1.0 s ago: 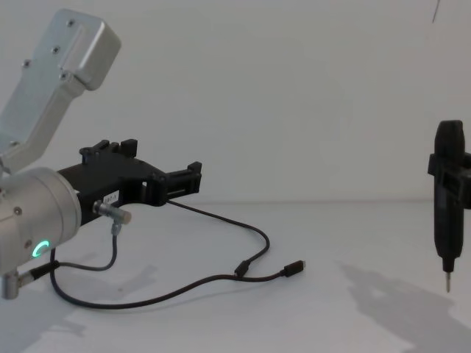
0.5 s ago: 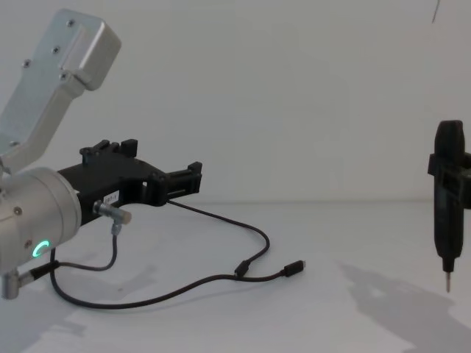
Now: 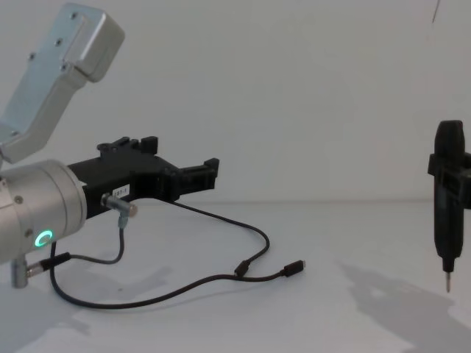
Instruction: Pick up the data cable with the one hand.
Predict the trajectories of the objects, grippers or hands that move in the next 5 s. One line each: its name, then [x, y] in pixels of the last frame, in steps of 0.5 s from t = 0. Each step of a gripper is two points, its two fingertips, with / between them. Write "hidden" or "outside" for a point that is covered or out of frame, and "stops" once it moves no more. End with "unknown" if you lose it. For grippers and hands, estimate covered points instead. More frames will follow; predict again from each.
left gripper: [214, 167]/[152, 144] [235, 171]/[180, 150] [240, 193]/[198, 173] [227, 227]/[200, 206] [229, 245]/[208, 221] [233, 264]/[213, 231] [238, 276]/[219, 240] [249, 280]/[225, 247] [249, 284]/[229, 257] [235, 287]/[229, 272] [226, 268]/[225, 263]

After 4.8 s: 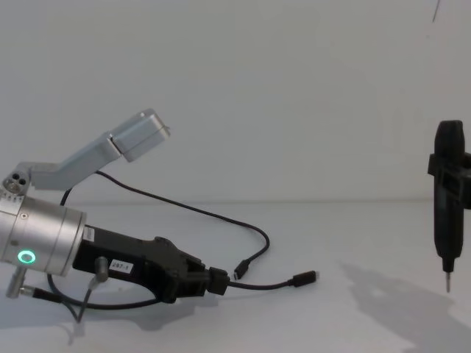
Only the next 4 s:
black data cable: [179, 248] [180, 238] [188, 238] [195, 238] stops
black voltage tester pen: [449, 198] [449, 198] [448, 196] [441, 189] [408, 162] [375, 135] [365, 129] [367, 115] [369, 110]
left gripper: [224, 285]/[224, 279] [227, 243]/[226, 239] [232, 234]/[231, 229] [237, 226]/[235, 221] stops
right gripper: [432, 165]/[450, 162] [432, 165]/[450, 162] [431, 163]/[450, 160] [425, 156]/[443, 154] [396, 128]/[412, 128] [366, 100]/[380, 102] [358, 94]/[372, 97] [359, 80]/[373, 83] [361, 74]/[375, 77]

